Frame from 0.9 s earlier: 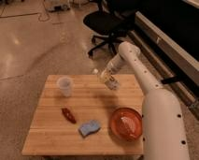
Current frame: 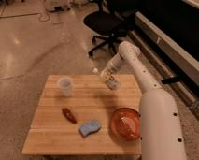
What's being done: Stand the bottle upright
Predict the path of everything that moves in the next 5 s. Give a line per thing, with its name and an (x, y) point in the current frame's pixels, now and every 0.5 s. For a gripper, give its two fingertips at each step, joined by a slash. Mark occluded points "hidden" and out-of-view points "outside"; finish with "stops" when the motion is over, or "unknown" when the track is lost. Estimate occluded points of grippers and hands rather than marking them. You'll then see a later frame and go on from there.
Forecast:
clear plastic bottle with white cap: (108, 80) (112, 80) (113, 79) (110, 80) (108, 80) (105, 81) (103, 84) (101, 86) (100, 88) (101, 88) (102, 89)
robot's right gripper: (99, 80)/(100, 75) (102, 80)/(103, 76) (104, 76)/(104, 75) (103, 76)/(103, 75) (101, 77)/(101, 76) (98, 77)/(98, 76) (97, 80)/(96, 79) (95, 82)/(95, 81) (93, 88)/(94, 80) (94, 91)/(96, 77) (96, 91)/(98, 77)

